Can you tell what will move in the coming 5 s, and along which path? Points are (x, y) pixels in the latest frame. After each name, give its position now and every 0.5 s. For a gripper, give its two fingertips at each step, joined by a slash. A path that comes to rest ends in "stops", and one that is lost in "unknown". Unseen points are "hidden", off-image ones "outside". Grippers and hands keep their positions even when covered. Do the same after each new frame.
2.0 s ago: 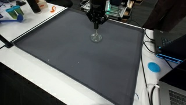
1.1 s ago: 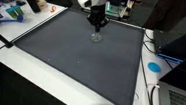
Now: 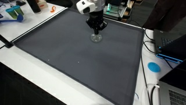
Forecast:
thin wooden stick: (96, 35) (96, 35) (97, 33) (100, 24) (104, 15) (106, 11) (106, 11) (104, 18) (103, 25) (102, 27) (102, 29)
gripper: (96, 33)/(97, 33) (96, 33)/(97, 33) (96, 31)/(98, 31) (99, 20)/(101, 21) (104, 8)/(107, 8) (105, 6)/(108, 6) (106, 5)/(108, 6) (107, 11)/(109, 12) (103, 22)/(106, 23) (103, 25)/(105, 26) (103, 27)/(105, 28)

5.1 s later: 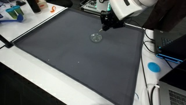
thin wooden stick: (101, 30) (101, 33) (100, 35) (98, 37) (94, 41) (91, 41) (90, 37) (90, 32) (92, 27) (95, 22) (96, 20)
gripper: (102, 28)/(104, 28) (102, 31)/(104, 32) (100, 32)/(102, 33) (96, 35)/(98, 35) (92, 39)/(94, 39) (87, 42)/(89, 42) (86, 35)/(88, 35) (86, 29)/(88, 29) (89, 23)/(91, 23) (92, 18)/(94, 18) (93, 16)/(95, 16)

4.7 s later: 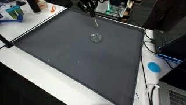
thin wooden stick: (96, 21) (97, 20) (98, 19) (100, 18) (100, 18) (101, 17) (103, 12) (104, 5) (102, 1) (99, 4) (98, 14)
gripper: (93, 17)/(94, 17) (93, 16)/(95, 15) (96, 15)/(98, 14) (98, 13)/(100, 13) (98, 14)/(101, 13) (99, 12)/(101, 12) (102, 8)/(104, 8) (106, 1)/(108, 1) outside outside (96, 7)/(98, 7)

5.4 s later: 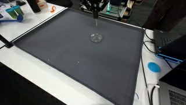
thin wooden stick: (96, 21) (97, 27) (97, 30) (97, 32) (97, 33) (97, 34) (97, 34) (96, 32) (96, 28) (98, 23) (101, 22)
gripper: (94, 17)/(96, 18) (95, 24)/(97, 24) (96, 28)/(98, 28) (96, 30)/(98, 30) (95, 31)/(97, 31) (95, 32)/(97, 32) (95, 32)/(97, 32) (95, 31)/(96, 32) (93, 27)/(95, 27) (95, 18)/(97, 18) (99, 16)/(102, 16)

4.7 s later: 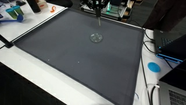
thin wooden stick: (99, 21) (102, 23) (100, 29) (99, 31) (98, 33) (96, 34) (96, 35) (95, 36) (94, 35) (93, 34) (91, 34)
gripper: (97, 16)/(99, 16) (101, 19)/(103, 19) (100, 25)/(102, 25) (99, 28)/(100, 29) (98, 29)/(100, 30) (97, 32)/(99, 33) (97, 33)/(99, 34) (96, 33)/(98, 34) (95, 32)/(97, 33) (94, 31)/(96, 33) (90, 31)/(92, 32)

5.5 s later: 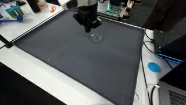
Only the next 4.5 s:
thin wooden stick: (88, 33) (86, 32) (82, 30) (81, 28) (83, 26) (85, 25) (86, 26) (85, 28) (84, 29) (84, 30)
gripper: (87, 30)/(89, 31) (82, 29)/(84, 29) (77, 27)/(79, 27) (76, 26)/(77, 26) (78, 24)/(80, 24) (81, 23)/(83, 22) (82, 23)/(83, 22) (81, 25)/(82, 24) (80, 26)/(82, 26) (81, 27)/(82, 26)

